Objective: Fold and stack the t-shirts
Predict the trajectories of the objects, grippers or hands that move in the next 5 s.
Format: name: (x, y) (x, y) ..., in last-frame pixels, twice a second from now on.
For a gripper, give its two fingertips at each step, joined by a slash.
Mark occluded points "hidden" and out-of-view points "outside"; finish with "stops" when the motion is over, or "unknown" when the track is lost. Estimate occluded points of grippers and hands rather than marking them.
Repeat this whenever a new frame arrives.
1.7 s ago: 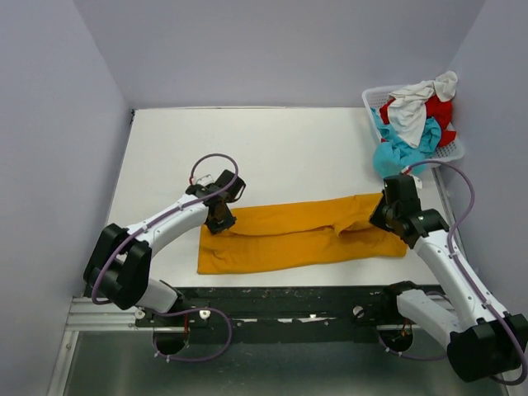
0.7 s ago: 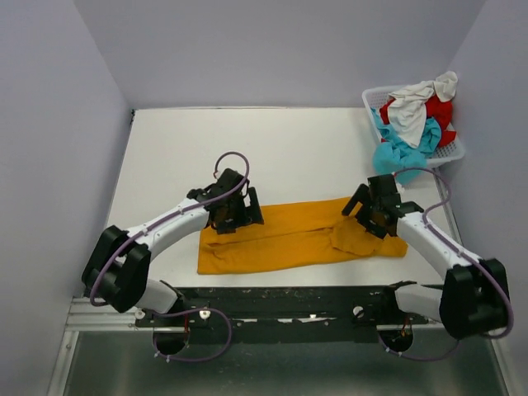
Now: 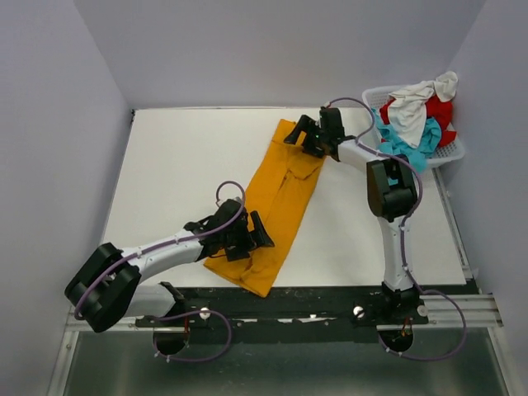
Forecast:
orange t-shirt: (274, 208) (274, 198) (275, 195) (275, 195) (275, 195) (274, 198) (275, 189) (276, 175) (275, 168) stops
robot's left gripper: (250, 255)/(273, 244) (263, 253)/(291, 245) (219, 262)/(246, 253) (228, 266)/(248, 258) (237, 264)/(239, 263) (235, 270)/(235, 270) (247, 258)/(247, 257) (252, 198)/(252, 198) (249, 168)/(250, 168) (245, 162)/(252, 159) (231, 181)/(254, 172)
robot's right gripper: (285, 142)/(303, 152) (265, 132)/(284, 135) (272, 144)/(296, 143) (284, 256)/(306, 256) (282, 274)/(296, 274) (302, 281)/(302, 281) (290, 256)/(290, 256) (300, 198)/(300, 198) (300, 172)/(300, 172) (299, 164)/(300, 164) (292, 170)/(314, 177)

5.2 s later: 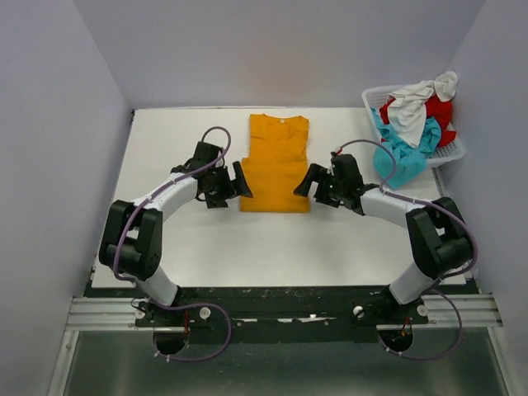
orange t-shirt: (276, 165) (276, 165) (276, 165) (281, 192) (283, 222) (283, 200) (289, 185) (286, 175) (284, 167) stops
robot's left gripper: (228, 204)/(251, 194) (242, 208)/(248, 205) (247, 207)/(247, 207) (245, 236)/(245, 236) (248, 268)/(248, 268) (259, 207)/(259, 207) (258, 168)/(258, 168) (256, 149)/(256, 149) (251, 140)/(266, 128) (261, 136)/(279, 124) (262, 178)/(281, 167)
robot's right gripper: (295, 191)/(316, 199) (295, 198)/(310, 205) (302, 205)/(309, 208) (312, 240)/(312, 240) (320, 268)/(320, 268) (319, 210)/(320, 210) (325, 161)/(325, 161) (321, 149)/(321, 149) (307, 138)/(322, 145) (291, 134)/(308, 144) (289, 139)/(306, 149)

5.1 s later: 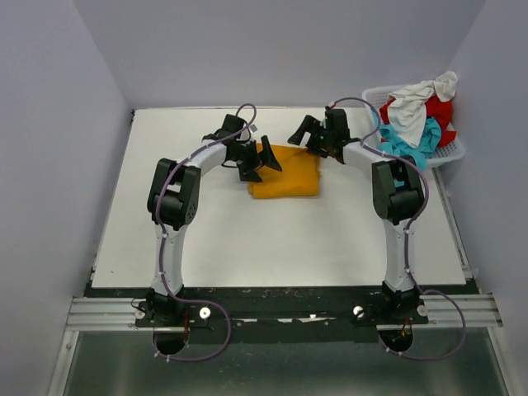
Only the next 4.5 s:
orange t-shirt: (285, 172) (283, 177) (285, 184) (288, 200) (290, 200) (267, 184) (212, 149) (172, 144) (169, 140) (169, 140)
robot's left gripper: (262, 180)/(280, 169) (259, 188)/(278, 178) (257, 195)/(277, 185) (248, 219)/(270, 211) (260, 206)/(269, 203) (246, 177)/(247, 177) (186, 149)/(186, 148) (143, 134)/(144, 134) (118, 121)/(146, 118) (196, 179)/(224, 172)
robot's right gripper: (289, 141)/(308, 150) (289, 166)/(302, 176) (291, 180)/(306, 190) (301, 202)/(321, 208) (319, 198)/(341, 206) (323, 200)/(346, 207) (321, 205)/(345, 210) (323, 203)/(348, 210) (327, 199)/(351, 208) (349, 192)/(373, 202)

